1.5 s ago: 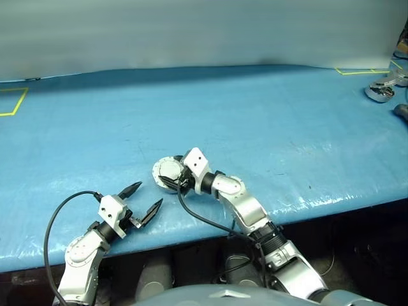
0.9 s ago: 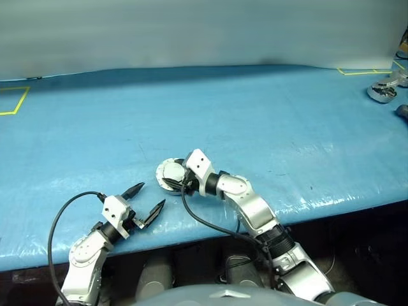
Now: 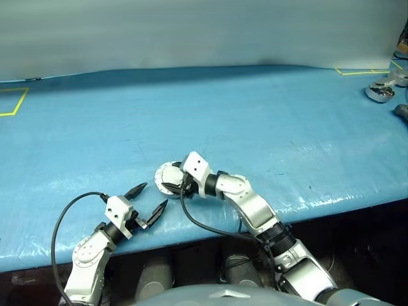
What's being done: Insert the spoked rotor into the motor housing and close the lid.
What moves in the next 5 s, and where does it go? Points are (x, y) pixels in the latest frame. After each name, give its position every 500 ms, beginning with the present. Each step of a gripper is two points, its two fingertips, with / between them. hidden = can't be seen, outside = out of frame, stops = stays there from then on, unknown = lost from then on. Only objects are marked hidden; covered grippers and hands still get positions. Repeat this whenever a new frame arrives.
round silver lid: (172, 177) (173, 178) (174, 178) (174, 178) (173, 178) (173, 177) (175, 177) (175, 177) (178, 176) stops
left gripper: (148, 182)/(168, 199) (148, 182)/(169, 199) (149, 182)/(169, 199) (149, 183)/(170, 199) (149, 183)/(170, 200) (145, 171)/(158, 178) (159, 175)/(161, 177) (157, 175)/(159, 177) (160, 176)/(162, 178) stops
right gripper: (161, 183)/(171, 164) (162, 183)/(173, 165) (164, 184)/(174, 165) (163, 184)/(174, 165) (163, 184)/(173, 165) (163, 183)/(173, 164) (163, 182)/(174, 164) (164, 182)/(175, 164) (170, 179)/(185, 160) (183, 173)/(196, 167) (186, 179)/(191, 185)

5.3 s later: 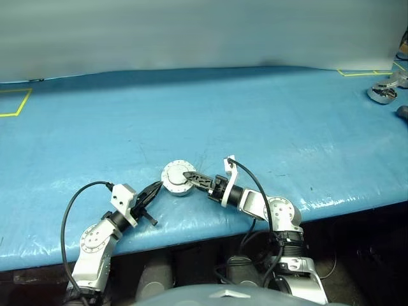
round silver lid: (178, 175) (184, 167) (189, 158) (191, 145) (182, 137) (173, 145) (169, 150) (168, 152) (150, 156) (116, 142) (93, 154)
round metal motor housing: (179, 180) (184, 172) (189, 163) (192, 150) (183, 141) (174, 148) (170, 153) (169, 154) (151, 158) (116, 148) (95, 157)
left gripper: (161, 180)/(163, 182) (156, 177)/(160, 178) (151, 174)/(157, 174) (150, 170)/(158, 167) (173, 160)/(177, 155) (175, 154)/(178, 147) (172, 151)/(174, 144) (175, 151)/(178, 145) (156, 155)/(158, 148) (121, 148)/(122, 135) (93, 157)/(86, 146)
right gripper: (183, 173)/(188, 180) (190, 165)/(194, 172) (198, 156)/(199, 164) (203, 143)/(203, 153) (195, 135)/(196, 145) (186, 142)/(188, 151) (182, 146)/(185, 155) (181, 147)/(184, 156) (191, 143)/(194, 152) (196, 146)/(209, 147) (194, 149)/(210, 149)

